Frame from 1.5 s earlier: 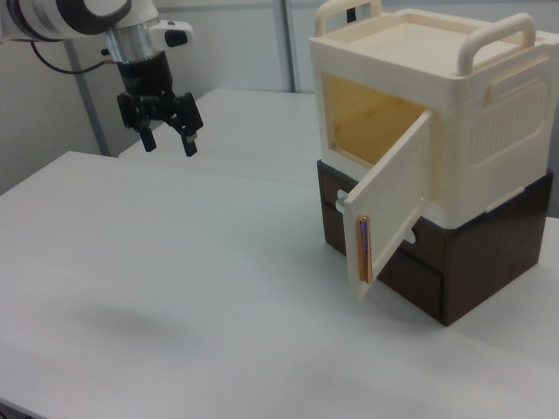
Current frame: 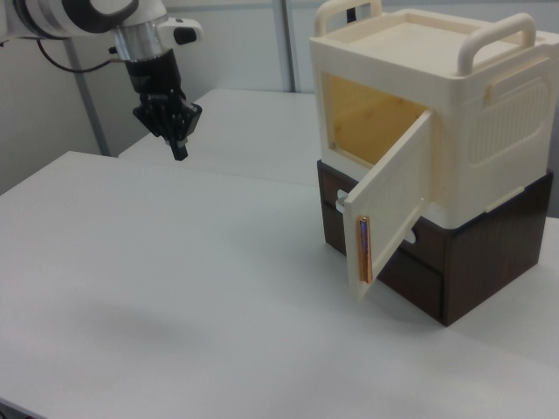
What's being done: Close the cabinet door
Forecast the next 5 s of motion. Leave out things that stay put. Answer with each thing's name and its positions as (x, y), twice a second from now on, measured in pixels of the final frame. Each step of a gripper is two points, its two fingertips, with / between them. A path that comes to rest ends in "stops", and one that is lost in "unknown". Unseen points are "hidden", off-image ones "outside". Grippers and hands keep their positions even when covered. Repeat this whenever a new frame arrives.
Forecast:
cream cabinet door: (390, 201) (390, 201) (390, 201) (390, 201) (390, 201) (367, 186) (358, 168) (367, 152) (376, 137) stops
gripper: (183, 159)/(183, 159) (227, 132)/(226, 131) (313, 110)/(312, 110) (403, 139)/(403, 138) (431, 182)/(430, 182) (383, 164)/(383, 164) (344, 135)/(343, 135) (357, 132)/(357, 132) (304, 139)/(304, 139) (224, 150)/(224, 150) (188, 154)/(179, 154)

